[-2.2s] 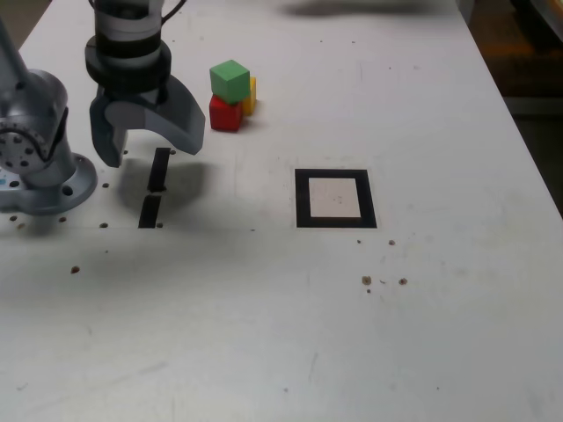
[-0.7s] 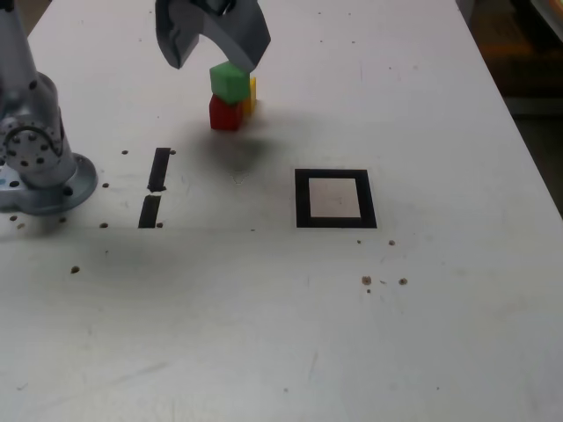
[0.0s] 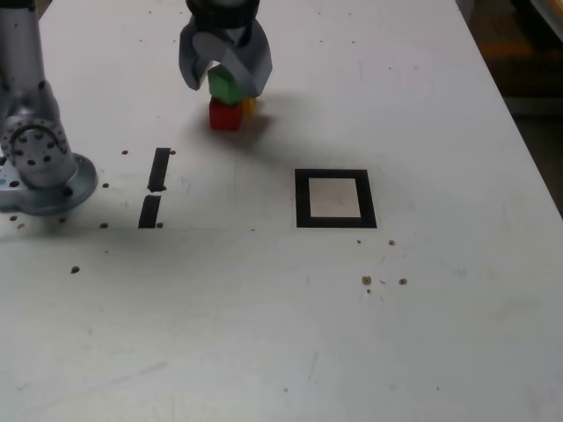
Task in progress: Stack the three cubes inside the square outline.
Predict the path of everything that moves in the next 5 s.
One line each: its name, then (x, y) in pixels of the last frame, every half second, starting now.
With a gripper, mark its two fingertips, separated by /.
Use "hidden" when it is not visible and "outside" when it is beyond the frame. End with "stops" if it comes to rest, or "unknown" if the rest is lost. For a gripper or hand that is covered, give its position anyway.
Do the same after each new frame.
green cube: (228, 83) (224, 80) (271, 51) (283, 73) (290, 94) (297, 116) stops
red cube: (226, 111) (224, 111) (224, 111) (224, 111) (224, 111) (224, 111) (224, 111) (224, 111) (225, 107) (228, 95) (230, 83)
gripper: (244, 102)/(206, 86) (233, 95)/(208, 86) (284, 62)/(262, 59) (315, 95)/(292, 91) (329, 119)/(290, 110) (340, 117)/(278, 100) (275, 66)/(204, 43) (265, 105)/(202, 93) (246, 127)/(195, 112) (228, 118)/(205, 112) (197, 92)/(184, 90)

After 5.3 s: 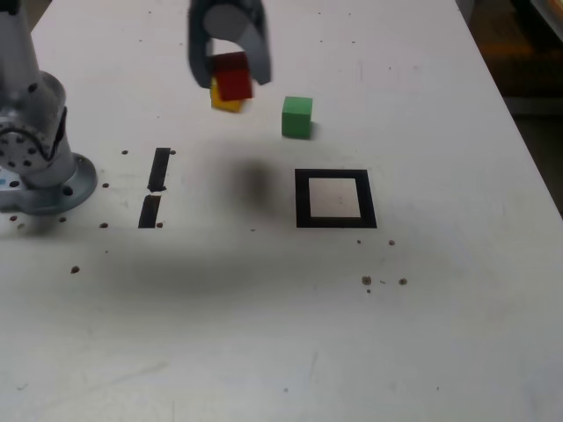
red cube: (232, 76) (294, 130) (326, 174) (333, 187) stops
yellow cube: (227, 91) (227, 91) (227, 91) (227, 91) (227, 91) (227, 91) (227, 91) (227, 91) (225, 91) (228, 62) (274, 71)
gripper: (228, 81)/(218, 79) (299, 141)/(289, 139) (316, 174)/(306, 172) (330, 189)/(315, 187) (373, 191)/(301, 174) (355, 95)/(275, 84) (291, 90)/(222, 68) (261, 102)/(199, 81) (228, 99)/(210, 93) (214, 84)/(204, 81) (253, 70)/(240, 66)

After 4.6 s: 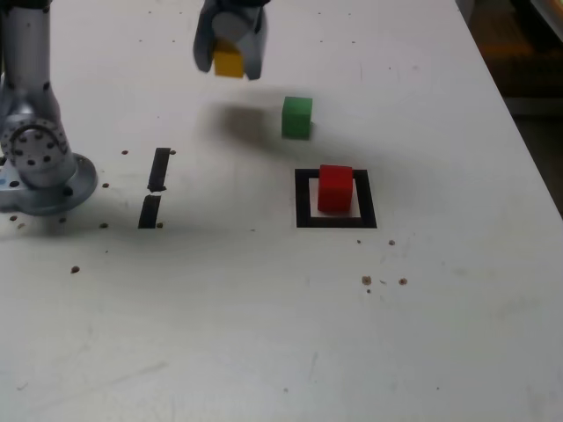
green cube: (297, 117) (297, 117) (297, 117) (297, 117) (297, 117) (297, 117) (297, 117) (297, 117) (297, 117) (291, 113) (289, 65)
yellow cube: (229, 57) (282, 73) (307, 114) (328, 145) (338, 158) stops
gripper: (222, 74)/(212, 70) (271, 80)/(258, 77) (316, 146)/(304, 142) (321, 163)/(309, 158) (336, 175)/(319, 169) (373, 189)/(317, 168) (366, 144)/(288, 116) (307, 81)/(236, 51) (327, 140)/(272, 121) (289, 127)/(275, 123) (279, 86)/(268, 83)

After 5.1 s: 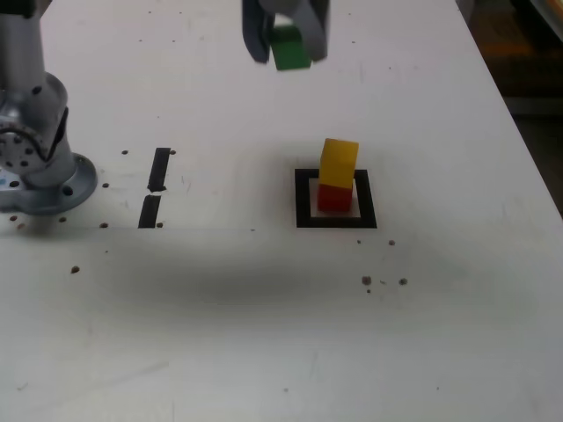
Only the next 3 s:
green cube: (289, 47) (310, 86) (331, 124) (338, 134) (341, 138) stops
gripper: (289, 58)/(277, 56) (345, 114)/(333, 111) (326, 130)/(315, 126) (344, 142)/(323, 135) (391, 159)/(311, 130) (305, 94)/(223, 72) (219, 126)/(138, 112)

